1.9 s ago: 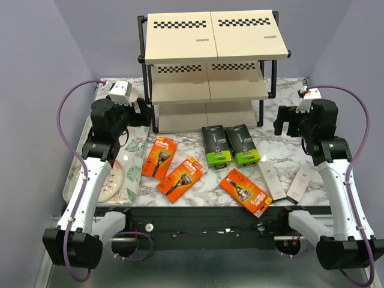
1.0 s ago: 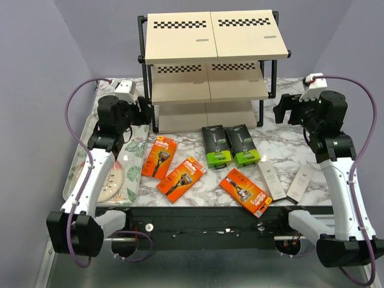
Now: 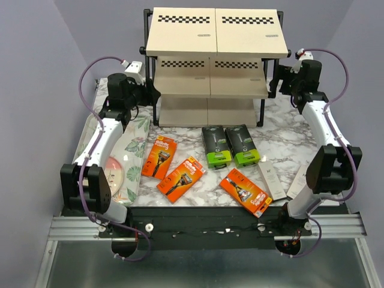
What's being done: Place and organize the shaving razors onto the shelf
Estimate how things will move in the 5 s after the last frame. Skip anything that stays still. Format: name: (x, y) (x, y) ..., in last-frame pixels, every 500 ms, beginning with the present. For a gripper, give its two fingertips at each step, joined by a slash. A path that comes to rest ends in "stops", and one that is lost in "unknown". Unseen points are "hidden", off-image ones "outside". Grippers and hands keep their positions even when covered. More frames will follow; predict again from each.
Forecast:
three-tier beige shelf: (214, 67) (223, 66) (238, 67) stops
robot's left gripper: (149, 92)/(160, 93) (160, 92)/(171, 95) (157, 102)/(174, 105) (176, 142)/(189, 144) (196, 158)/(206, 154) (199, 152)/(209, 146) (198, 151)/(208, 145) (198, 146)/(209, 141) (197, 148)/(206, 144) (195, 148)/(204, 143) (192, 153)/(203, 145)
robot's right gripper: (271, 83)/(288, 86) (280, 84)/(293, 86) (291, 85)/(311, 90) (275, 117)/(290, 122) (229, 163)/(237, 168) (224, 164)/(229, 169) (222, 162)/(226, 166) (235, 158)/(242, 164) (228, 163)/(233, 167) (223, 161)/(226, 162) (223, 158)/(223, 158)

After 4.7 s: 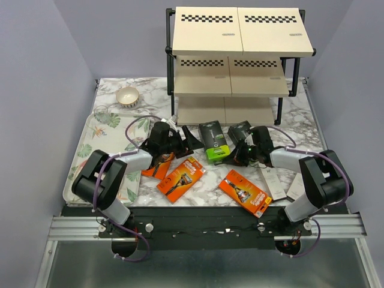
black and green razor box: (214, 142) (213, 140) (211, 138) (209, 134) (195, 119) (188, 108) (186, 110) (187, 111) (187, 109) (187, 106) (187, 103)
robot's left gripper: (194, 151)/(204, 145) (193, 154)/(203, 145) (203, 147)/(211, 137) (201, 142)/(207, 137) (187, 128)/(195, 121) (176, 140)/(187, 131) (180, 136)/(180, 136) (180, 131)/(180, 131) (179, 126)/(179, 126) (177, 130)/(178, 129) (172, 135)/(179, 130)
robot's right gripper: (224, 161)/(224, 161) (221, 154)/(221, 154) (219, 152)/(219, 152) (217, 153)/(217, 153) (204, 135)/(204, 135) (194, 121)/(194, 121) (191, 129)/(191, 129) (191, 132)/(191, 132) (189, 128)/(189, 128) (189, 122)/(189, 122) (189, 123)/(197, 126)

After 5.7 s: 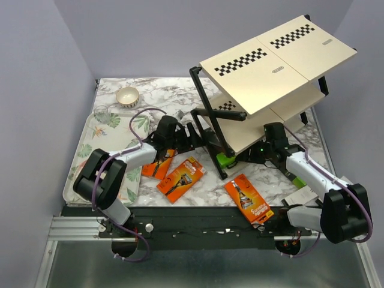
three-tier beige shelf: (268, 93) (263, 85) (253, 73) (248, 65) (251, 66) (252, 66) (248, 65) (241, 62) (236, 61) stops
black and green razor box: (219, 149) (213, 137) (204, 121) (200, 111) (204, 114) (205, 113) (201, 109) (194, 103) (190, 100) stops
robot's left gripper: (195, 148)/(206, 144) (179, 145)/(189, 141) (168, 133)/(177, 130) (185, 116)/(190, 115) (197, 112)/(203, 110) (190, 109)/(197, 106) (186, 103)/(194, 101) (166, 85)/(176, 84) (156, 86)/(170, 82) (140, 107)/(151, 97) (204, 148)/(213, 154)
robot's right gripper: (236, 158)/(245, 160) (226, 140)/(234, 143) (204, 118)/(212, 121) (206, 128)/(216, 132) (205, 128)/(215, 131) (209, 143)/(220, 145) (214, 147)/(225, 148) (217, 153)/(229, 153) (218, 149)/(229, 148) (262, 142)/(278, 142) (304, 152)/(323, 155)

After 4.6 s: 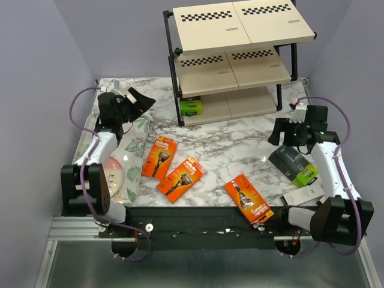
black and green razor box: (293, 165) (293, 165) (293, 165) (286, 164) (268, 161) (254, 158) (250, 157) (250, 157) (250, 157) (249, 155) (245, 145)
orange razor pack: (249, 200) (249, 200) (249, 200) (249, 200) (246, 197) (237, 190) (231, 184) (227, 180) stops
robot's left gripper: (144, 109)/(155, 100) (211, 155)/(219, 162) (226, 179)/(233, 184) (223, 169)/(231, 174) (236, 189)/(238, 190) (230, 176)/(231, 177) (217, 154)/(225, 159) (230, 147)/(244, 150) (229, 155)/(244, 154) (230, 155)/(244, 153) (226, 158)/(241, 153)
robot's right gripper: (269, 140)/(286, 140) (306, 154)/(326, 158) (303, 163)/(320, 169) (295, 163)/(310, 169) (270, 158)/(282, 164) (254, 155)/(264, 163) (259, 136)/(269, 145) (261, 162)/(269, 171) (259, 178)/(263, 182) (258, 175)/(260, 178) (254, 161)/(254, 161)

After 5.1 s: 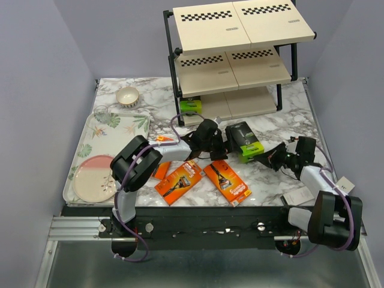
black and green razor box: (244, 142) (244, 140) (247, 139) (250, 137) (248, 128) (244, 120) (240, 118) (235, 120) (234, 120) (239, 115) (231, 113)
robot's left gripper: (228, 157)/(242, 152) (239, 156)/(249, 147) (241, 152)/(249, 147) (240, 146)/(246, 142) (240, 139)/(246, 135) (238, 132)/(244, 127) (233, 133)/(243, 124) (226, 136)/(236, 128) (226, 135)/(234, 128) (230, 126)/(237, 119) (224, 131)/(235, 123)
robot's right gripper: (255, 157)/(255, 157) (253, 155)/(253, 155) (251, 151)/(253, 160) (255, 150)/(258, 161) (255, 146)/(258, 159) (256, 131)/(256, 143) (253, 122)/(253, 134) (249, 126)/(251, 138) (247, 132)/(250, 144) (243, 126)/(245, 138) (243, 120)/(243, 124)

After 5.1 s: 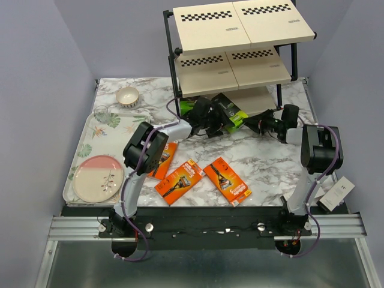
three-tier beige shelf: (236, 61) (236, 61) (237, 60) (236, 60) (236, 60) (236, 60) (237, 60) (240, 61) (250, 63) stops
black and green razor box: (190, 100) (190, 100) (190, 98) (190, 98) (190, 98) (190, 98) (190, 98) (194, 101) (202, 106) stops
black and green razor box: (229, 113) (227, 112) (230, 113) (234, 116) (234, 116) (233, 116) (233, 116) (236, 117) (246, 116) (251, 110) (263, 103)
robot's left gripper: (222, 133)/(233, 124) (212, 130)/(212, 130) (224, 127)/(224, 127) (225, 130)/(225, 130) (225, 132)/(225, 132) (226, 132)/(226, 132) (224, 132)/(224, 132) (230, 131)/(230, 131) (227, 132)/(227, 132) (242, 152)/(242, 152) (243, 169)/(243, 169)
robot's right gripper: (243, 120)/(243, 123) (243, 120)/(244, 122) (244, 123)/(244, 123) (258, 117)/(259, 121) (259, 119)/(260, 123) (253, 121)/(254, 124) (251, 125)/(251, 125) (255, 121)/(255, 121) (265, 122)/(265, 122) (269, 114)/(269, 114) (283, 100)/(283, 100)

